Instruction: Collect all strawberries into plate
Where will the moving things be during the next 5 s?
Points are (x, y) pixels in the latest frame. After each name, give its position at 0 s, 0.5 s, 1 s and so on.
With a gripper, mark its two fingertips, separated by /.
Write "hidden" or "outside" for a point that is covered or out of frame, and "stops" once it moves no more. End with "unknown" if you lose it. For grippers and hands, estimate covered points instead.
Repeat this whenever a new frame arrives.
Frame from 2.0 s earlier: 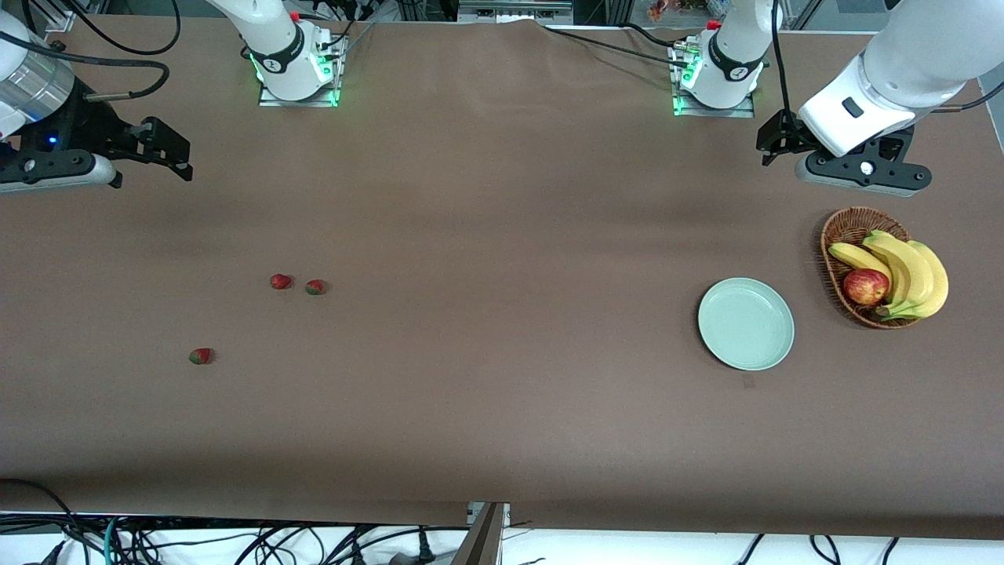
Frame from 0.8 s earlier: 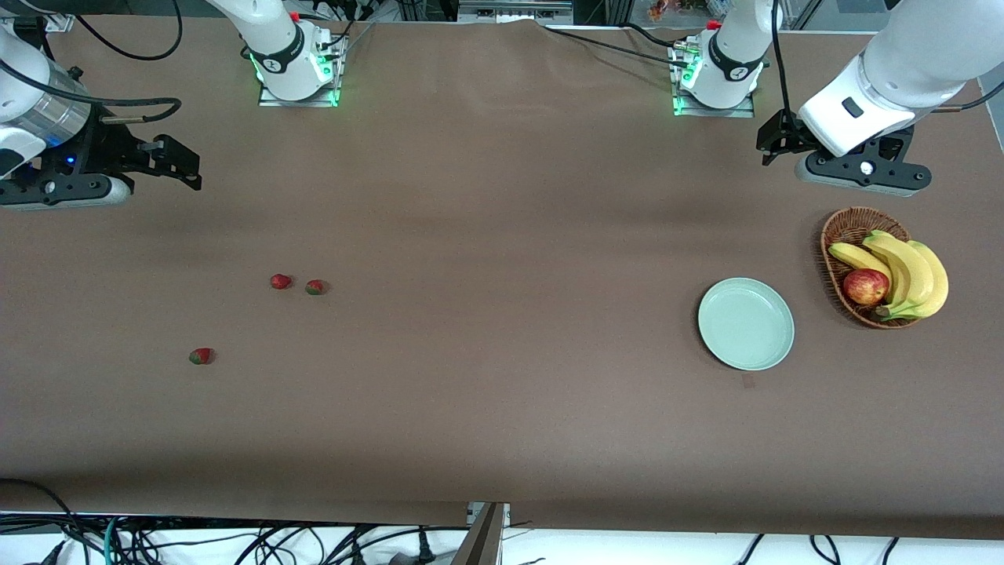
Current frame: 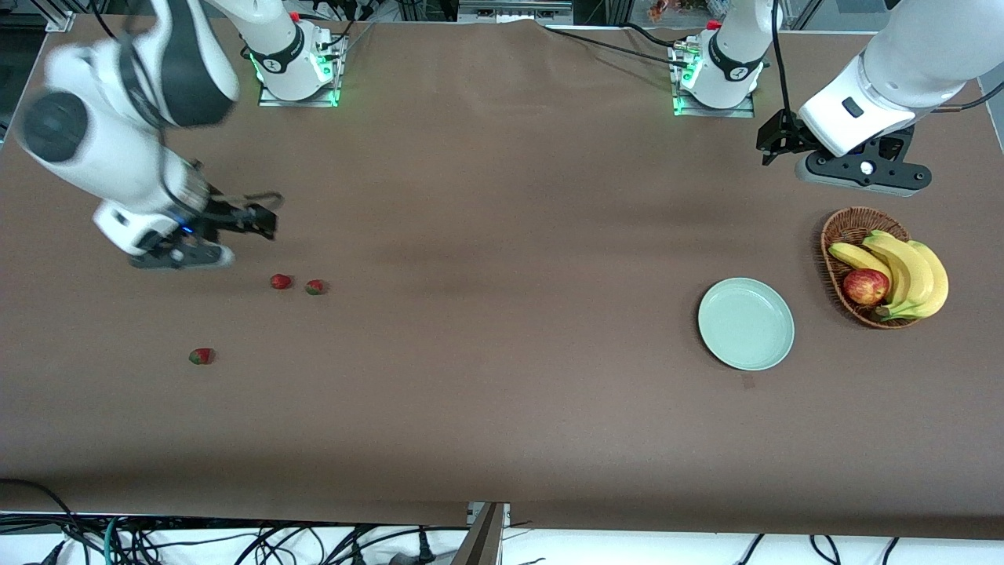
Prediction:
red strawberry: (315, 287) (315, 287) (315, 287) hidden hidden hidden (602, 330) (593, 351) (593, 359) (595, 359) (606, 357)
robot's left gripper: (766, 160)/(830, 170) (766, 160)/(830, 170) (766, 159)/(830, 169) (767, 159)/(830, 169) (767, 161)/(830, 171) (777, 195)/(838, 202) (752, 226)/(806, 234) (693, 276)/(740, 287) (611, 342)/(654, 358) (588, 353)/(626, 372) (587, 356)/(611, 369)
robot's right gripper: (219, 239)/(270, 236) (280, 273)/(323, 271) (296, 286)/(329, 285) (308, 289)/(321, 289) (369, 296)/(383, 297) (533, 286)/(546, 289) (565, 275)/(594, 285) (408, 313)/(452, 320) (285, 309)/(327, 308) (261, 279)/(297, 278) (273, 278)/(293, 278)

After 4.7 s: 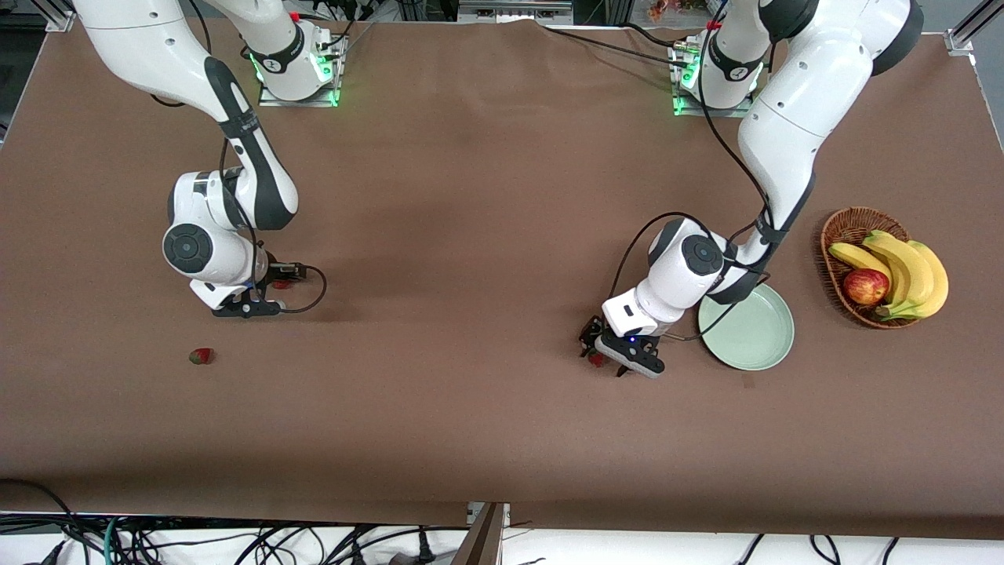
red strawberry: (595, 359) (615, 355) (634, 352) hidden hidden hidden hidden (773, 336) stops
red strawberry: (281, 282) (306, 292) (337, 302) (494, 302) (585, 271) (586, 314) (588, 333) (589, 333) (588, 334) (587, 334) hidden
red strawberry: (201, 356) (201, 356) (201, 356) (201, 356) (201, 356) (201, 356) hidden hidden hidden (202, 356) (291, 357)
robot's left gripper: (585, 353)/(618, 371) (593, 359)/(606, 367) (628, 346)/(641, 352) (714, 317)/(727, 327) (751, 316)/(766, 334) (741, 295)/(772, 329) (663, 303)/(700, 331) (583, 324)/(620, 346) (580, 321)/(616, 343) (576, 321)/(600, 337) (604, 338)/(619, 347)
robot's right gripper: (265, 277)/(296, 276) (275, 280)/(291, 280) (329, 296)/(346, 297) (490, 298)/(506, 300) (583, 265)/(600, 270) (477, 295)/(518, 305) (288, 338)/(333, 336) (185, 343)/(228, 335) (169, 350)/(207, 340) (193, 352)/(208, 348) (240, 366)/(253, 363)

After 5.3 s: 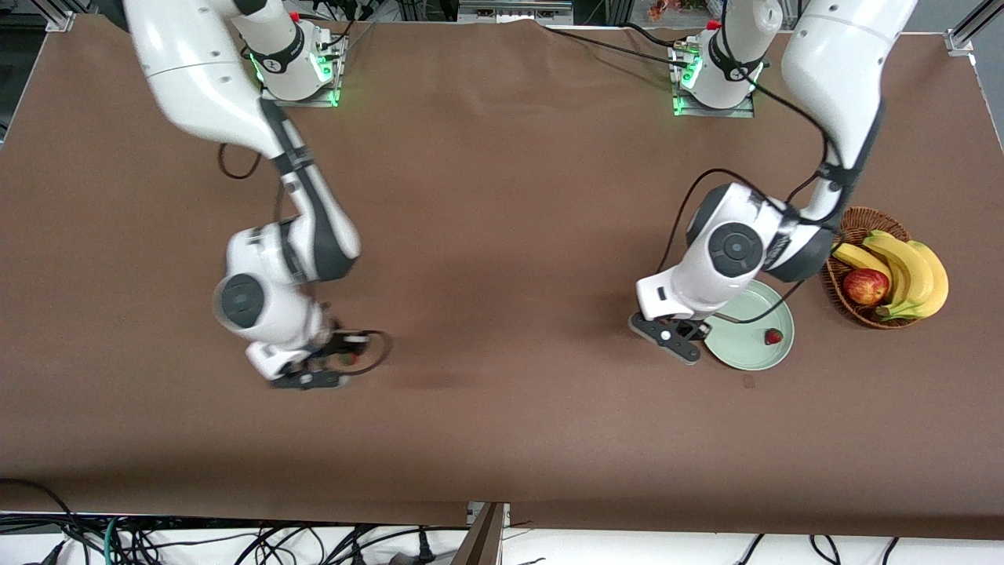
red strawberry: (347, 358) (462, 314) (577, 271) (610, 257) (606, 252) hidden hidden hidden hidden hidden (711, 328)
robot's left gripper: (652, 320)/(668, 331) (736, 310)/(748, 325) (721, 304)/(743, 330) (708, 285)/(743, 314) (636, 265)/(677, 274) (587, 243)/(628, 246) (590, 248)/(618, 251) (604, 255)/(617, 257) (674, 282)/(687, 290) (710, 319)/(719, 331) (721, 303)/(748, 338)
robot's right gripper: (342, 351)/(355, 351) (501, 310)/(514, 313) (585, 263)/(597, 266) (534, 281)/(569, 292) (377, 282)/(426, 295) (211, 212)/(266, 217) (172, 167)/(229, 170) (160, 179)/(220, 180) stops

